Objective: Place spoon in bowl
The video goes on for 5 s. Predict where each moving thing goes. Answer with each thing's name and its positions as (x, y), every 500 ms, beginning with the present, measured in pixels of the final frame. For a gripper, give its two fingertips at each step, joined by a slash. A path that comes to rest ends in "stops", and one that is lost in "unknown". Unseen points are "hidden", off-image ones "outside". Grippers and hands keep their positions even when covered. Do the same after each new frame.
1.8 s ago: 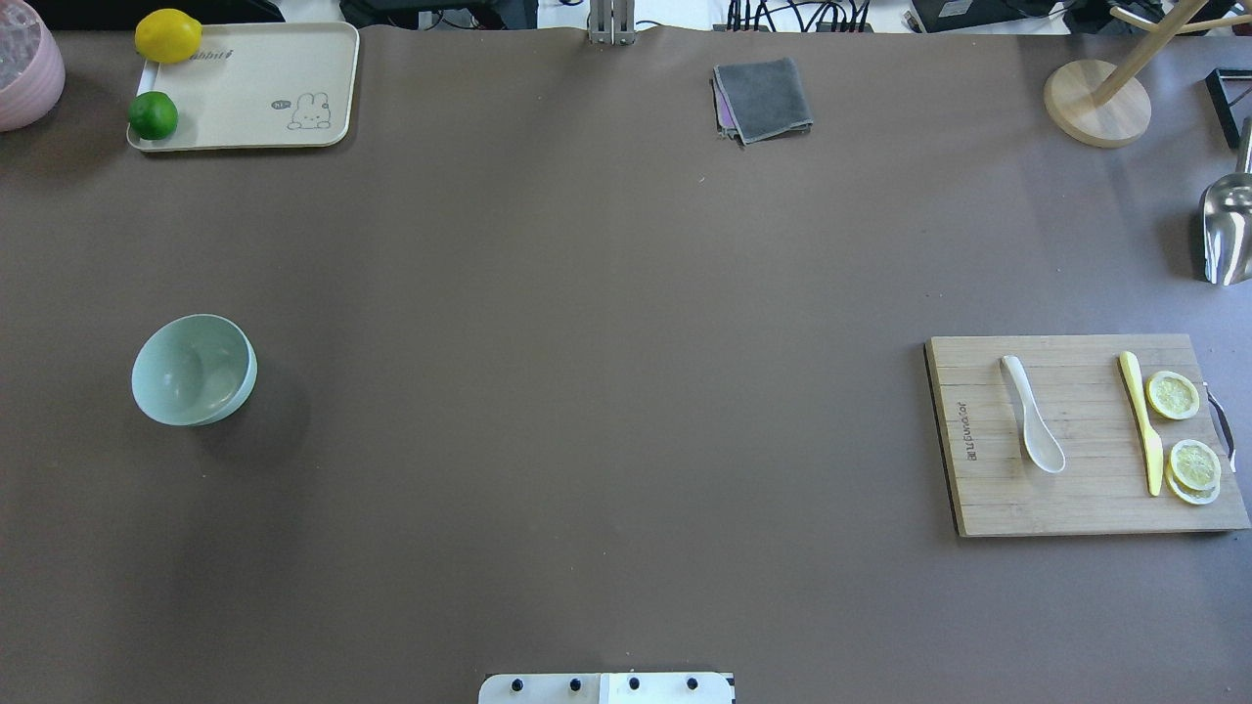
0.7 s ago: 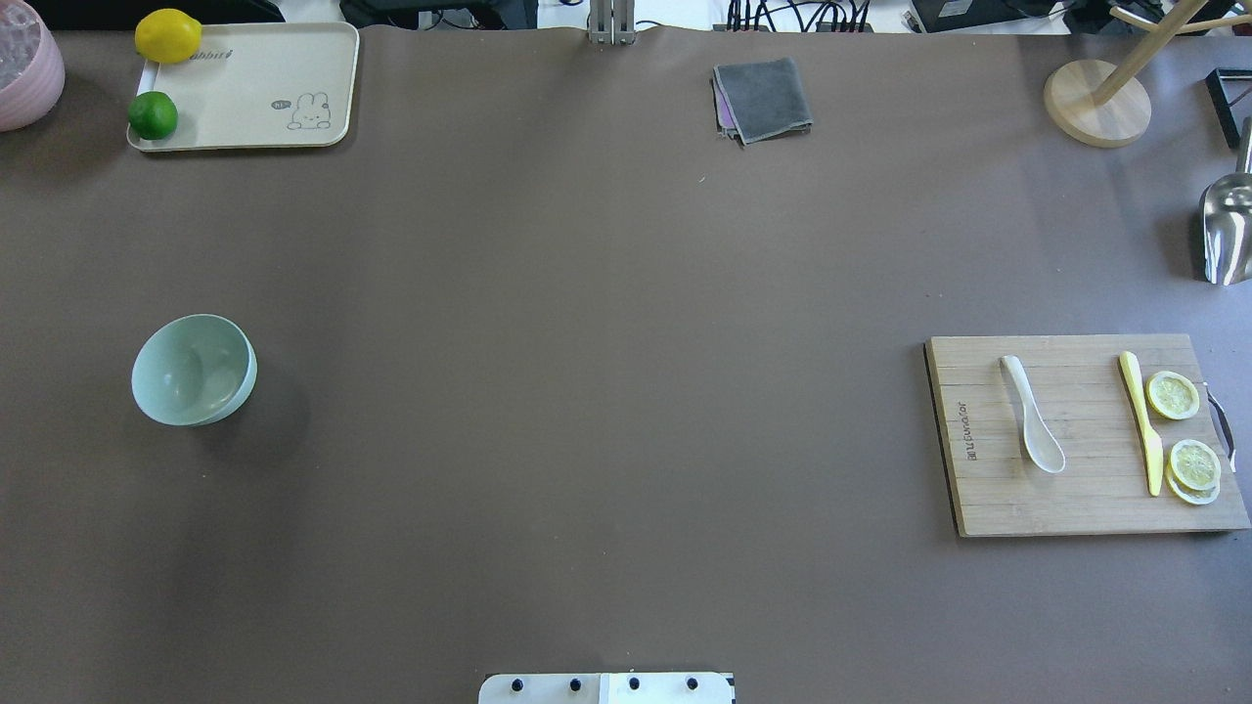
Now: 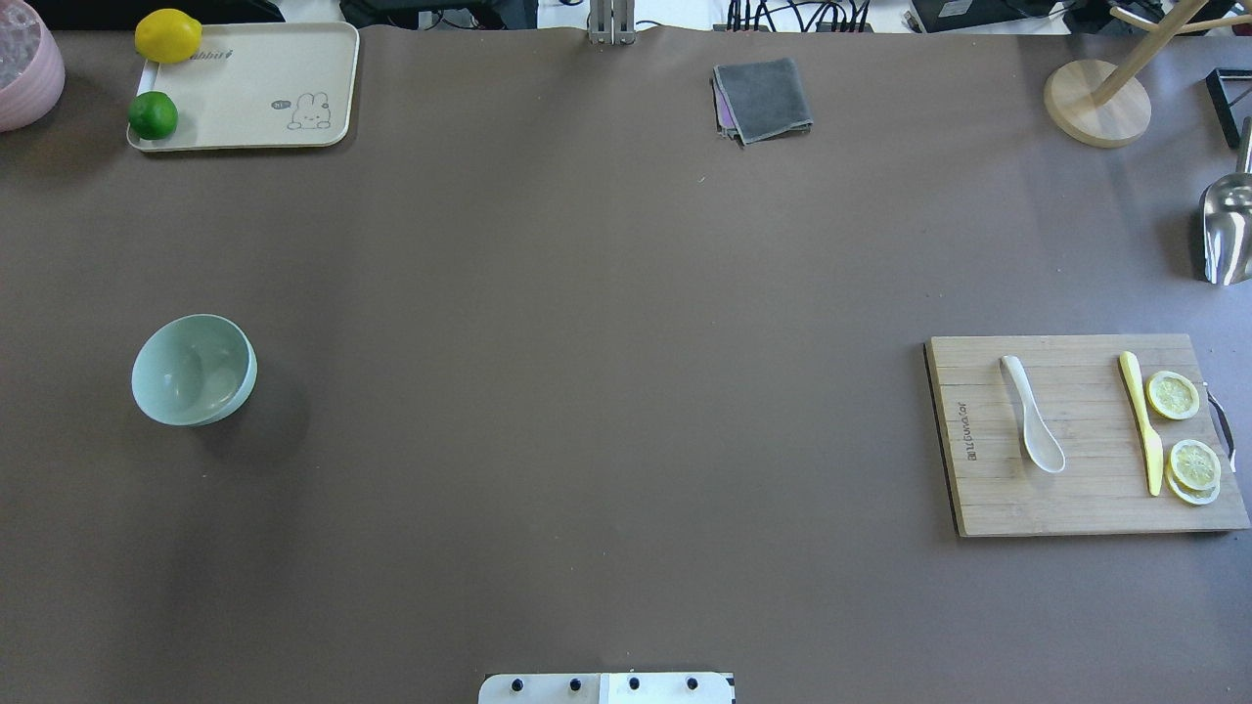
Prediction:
light green bowl: (194, 370) (194, 370) (194, 370) (194, 370) (194, 370) (194, 370) (194, 370) (197, 375) (213, 371) (333, 351) (506, 369)
robot's left gripper: outside outside outside outside outside (62, 324)/(126, 339) (102, 344)/(164, 361) (121, 363)/(172, 377) (156, 369)/(160, 370) (260, 329)/(263, 330) (461, 373)/(465, 373)
robot's right gripper: outside outside outside outside outside outside outside outside (1239, 312)/outside (1181, 306)/(1246, 307) (1073, 348)/(1140, 346)

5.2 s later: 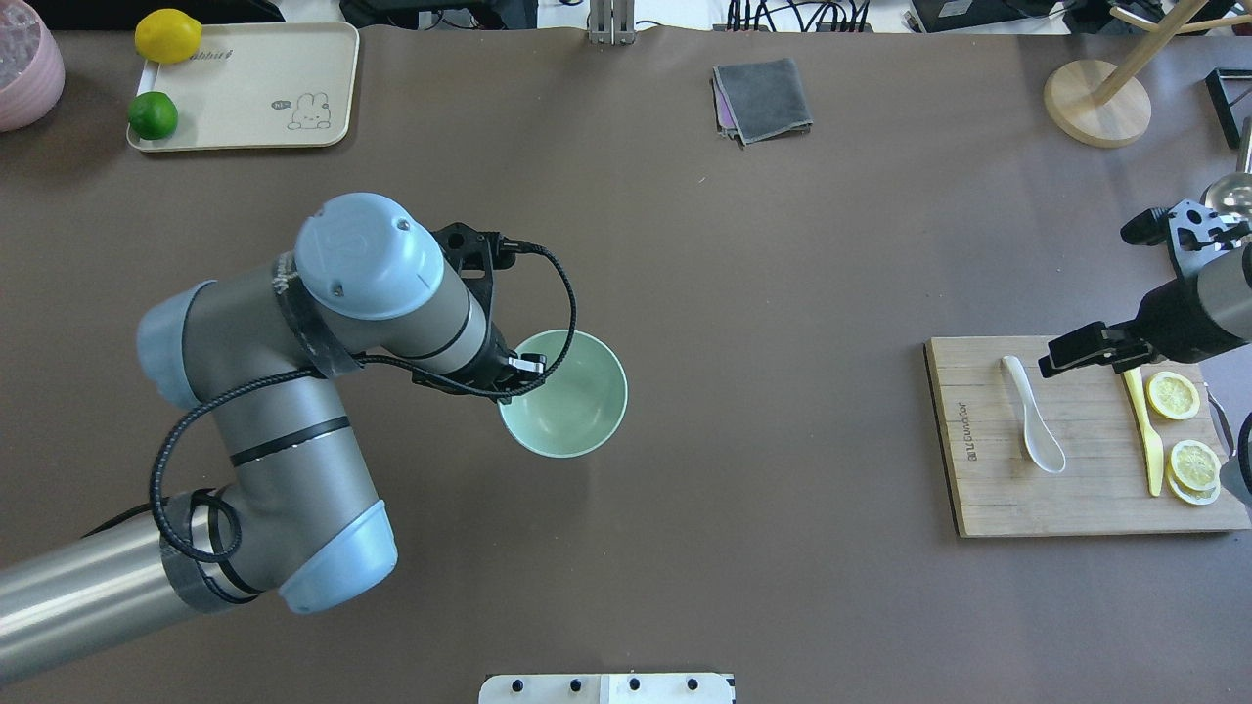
light green bowl: (563, 393) (594, 417) (598, 431) stops
white ceramic spoon: (1035, 418) (1035, 418) (1034, 419) (1027, 420) (1014, 415) (973, 400) (781, 416) (636, 431) (604, 425) stops
robot's left gripper: (500, 393)/(504, 394) (534, 417)/(538, 417) (538, 431)/(542, 432) (530, 437)/(559, 439) (509, 437)/(581, 441) (481, 431)/(556, 437) (319, 364)/(391, 385) (174, 298)/(244, 327) (131, 289)/(203, 316) (47, 258)/(118, 293) outside
robot's right gripper: (1043, 369)/(1110, 365) (1001, 404)/(1067, 394) (988, 411)/(1048, 400) (995, 408)/(1023, 403) (1006, 404)/(1010, 403) (966, 380)/(971, 380) (777, 377)/(782, 377) (629, 406)/(634, 407) (601, 398)/(615, 402) (683, 334)/(746, 351) (1003, 295)/(1083, 298)

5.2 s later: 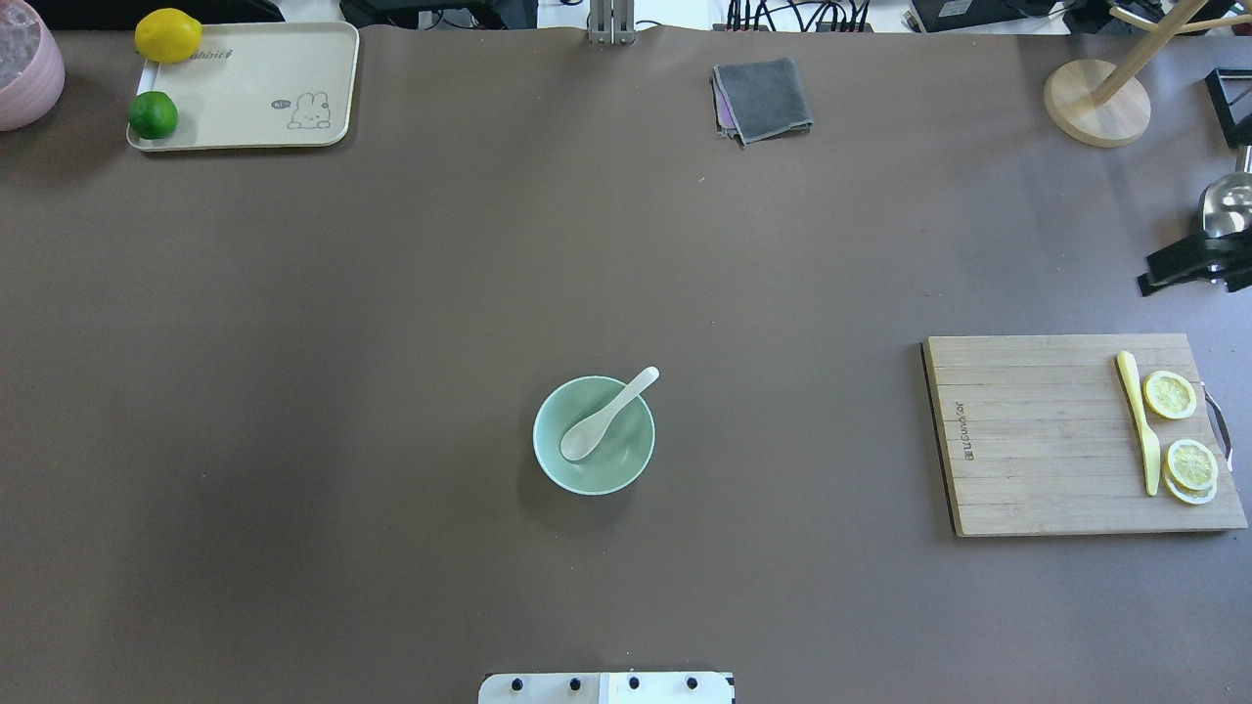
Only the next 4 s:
robot's right gripper: (1140, 289)/(1219, 285) outside outside outside outside outside outside outside outside

